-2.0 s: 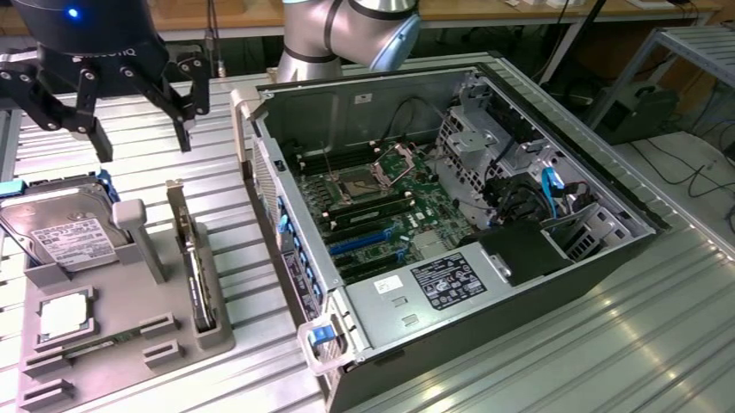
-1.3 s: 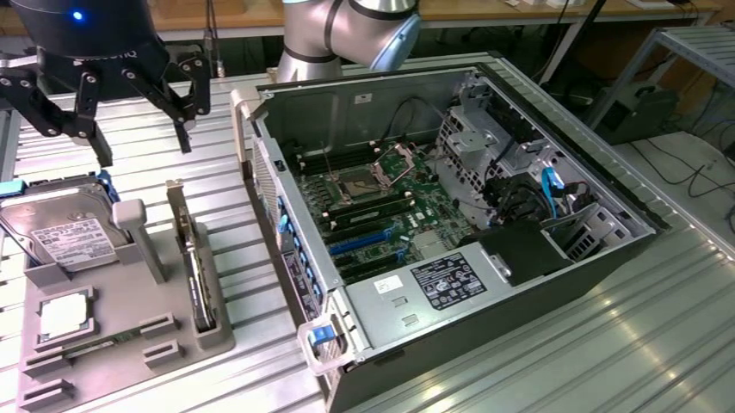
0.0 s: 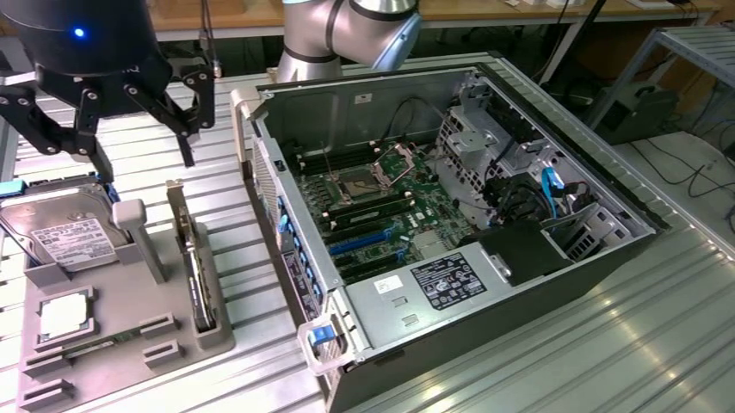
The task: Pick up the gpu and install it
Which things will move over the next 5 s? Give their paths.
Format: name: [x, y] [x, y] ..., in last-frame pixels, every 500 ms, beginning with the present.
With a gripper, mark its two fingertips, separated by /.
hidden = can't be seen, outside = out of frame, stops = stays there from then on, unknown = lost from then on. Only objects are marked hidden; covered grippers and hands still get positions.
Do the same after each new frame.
gripper: [185, 160]/[113, 175] [187, 167]/[113, 182] [188, 172]/[114, 187] [188, 173]/[114, 189] [191, 176]/[117, 192] [195, 179]/[122, 194] [197, 182]/[125, 197] [198, 183]/[126, 198] [198, 185]/[127, 200] stops

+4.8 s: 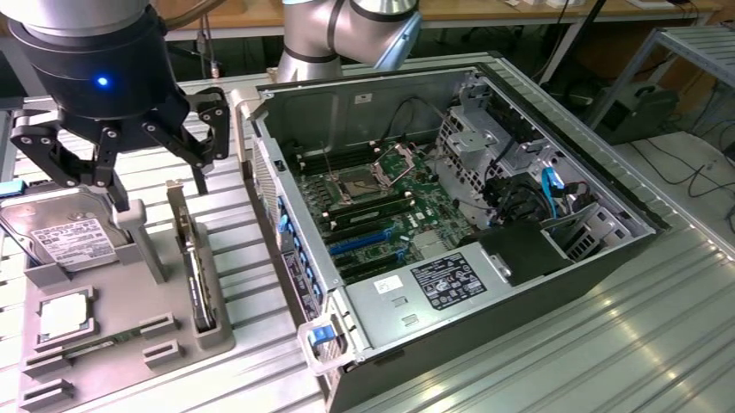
gripper: [199, 188]/[128, 204] [200, 191]/[130, 206] [201, 194]/[131, 210] [201, 197]/[132, 212] [202, 199]/[133, 214] [202, 200]/[134, 216] [203, 202]/[135, 217] [203, 204]/[136, 219] stops

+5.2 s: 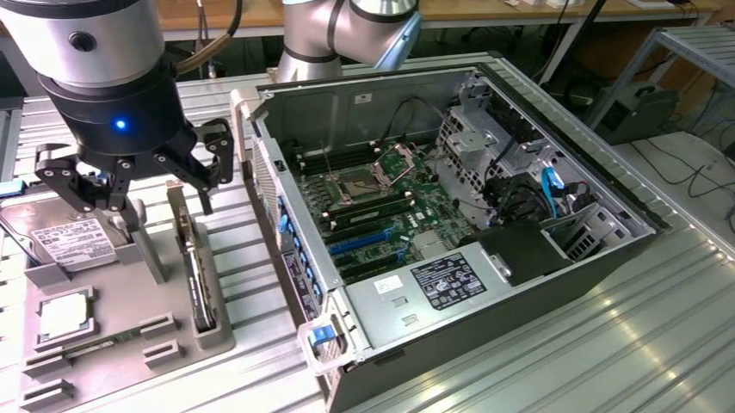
gripper: [205, 208]/[138, 224] [205, 209]/[139, 225] [205, 211]/[140, 226] [206, 212]/[140, 227] [206, 213]/[141, 228] [207, 217]/[143, 233] [209, 226]/[148, 242] [210, 230]/[149, 245] [214, 242]/[155, 258] stops

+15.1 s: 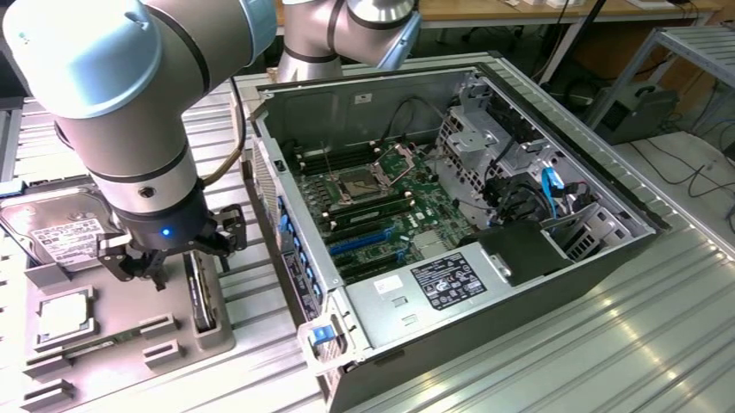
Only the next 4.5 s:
gripper: [223, 266]/[165, 283] [223, 266]/[165, 283] [218, 269]/[172, 282] [215, 270]/[176, 282] [209, 273]/[183, 280] stops

